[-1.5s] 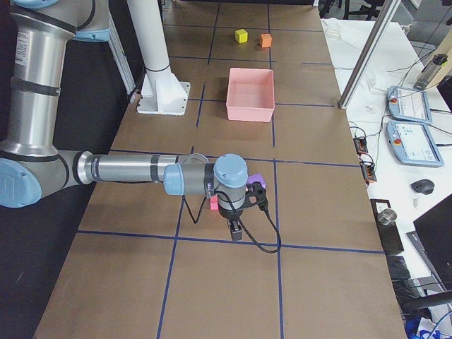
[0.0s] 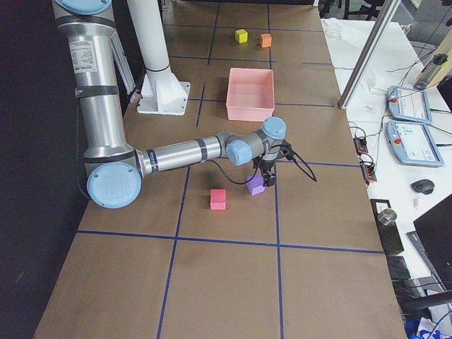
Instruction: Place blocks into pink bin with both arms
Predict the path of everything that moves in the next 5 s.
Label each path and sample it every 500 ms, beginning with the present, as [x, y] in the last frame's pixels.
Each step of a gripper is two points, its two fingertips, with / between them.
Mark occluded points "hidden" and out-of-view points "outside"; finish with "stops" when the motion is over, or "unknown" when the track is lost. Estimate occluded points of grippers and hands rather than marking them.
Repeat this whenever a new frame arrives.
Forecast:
purple block: [256, 184] [258, 179] [260, 175] [260, 160] [256, 119] [249, 102] [241, 105] [240, 105] [240, 105] hidden [240, 105]
robot's left gripper: outside outside outside outside outside outside outside outside [260, 6]/[258, 11] [258, 22]/[260, 27] [264, 30]/[267, 36]
robot's right gripper: [256, 169]/[265, 185] [251, 176]/[260, 192] [254, 177]/[260, 188] [263, 156]/[268, 166] [263, 111]/[265, 120] [247, 93]/[246, 101] [241, 90]/[239, 99] [251, 86]/[249, 99] [265, 102]/[268, 116] [271, 134]/[279, 150] [265, 154]/[275, 171]

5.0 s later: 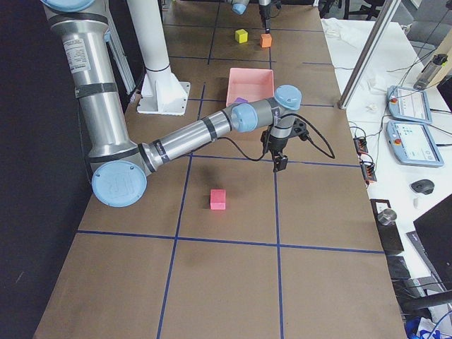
orange block: [266, 40] [266, 40] [266, 40] [267, 40] [271, 45] [274, 52] [264, 68] [255, 83] [250, 92] stops
robot's left gripper: [264, 30]/[267, 35] [265, 35]/[267, 41] [262, 39]/[264, 46] [263, 42]/[265, 46] [276, 37]/[277, 41] [271, 55]/[271, 58] [256, 70]/[256, 76] [253, 72]/[253, 80] stops
robot's right gripper: [265, 154]/[275, 171] [263, 157]/[273, 174] [262, 159]/[272, 176] [262, 159]/[271, 177] [260, 161]/[269, 179] [245, 174]/[254, 193] [229, 182]/[237, 201] [225, 184]/[229, 204] [224, 180]/[227, 199] [219, 186]/[221, 204] [215, 191]/[218, 208]

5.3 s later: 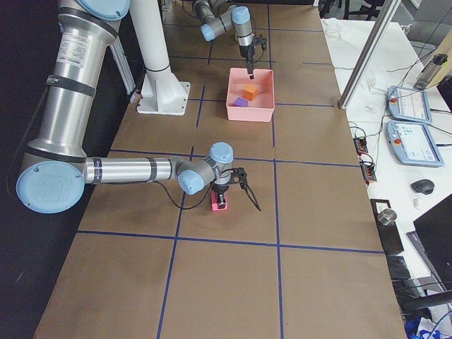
pink block: [219, 201] [230, 177] [240, 149] [251, 110] [257, 99] [260, 108] stops
robot's left gripper: [252, 72]/[252, 80] [252, 71]/[251, 79] [254, 62]/[251, 70] [261, 44]/[255, 52] [262, 29]/[255, 36] [254, 27]/[246, 32] [250, 28]/[241, 33] [247, 30]/[238, 34] [246, 31]/[237, 35] [246, 34]/[237, 38] [244, 39]/[238, 41]
robot's right gripper: [217, 193]/[220, 208] [224, 179]/[227, 190] [242, 144]/[244, 154] [253, 102]/[253, 112] [257, 85]/[255, 93] [258, 81]/[255, 92] [256, 83]/[254, 95] [255, 86]/[253, 97] stops

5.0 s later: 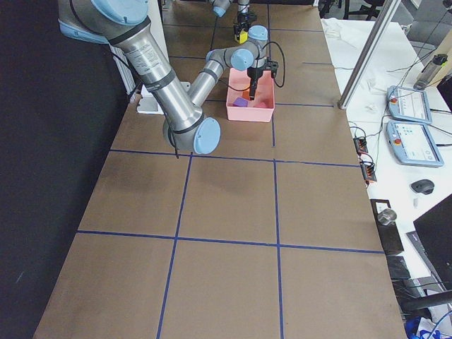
yellow block: [243, 36] [251, 31] [259, 26] [253, 43] [250, 57] [252, 68] [254, 79] [255, 85] stops
robot's left gripper: [244, 39]/[238, 41] [248, 38]/[242, 40] [260, 30]/[257, 34] [257, 42]/[256, 47] [251, 61]/[252, 67] [255, 57]/[255, 66] [259, 43]/[256, 52] [268, 19]/[263, 26] outside/[261, 4] outside outside/[242, 1]
robot's right gripper: [254, 88]/[252, 99] [254, 86]/[252, 98] [252, 89]/[251, 102] [257, 101]/[259, 114] [260, 118]/[266, 132] [259, 126]/[265, 141] [255, 150]/[264, 166] [240, 185]/[252, 204] [221, 212]/[230, 235] [219, 213]/[225, 238] [220, 213]/[225, 238]

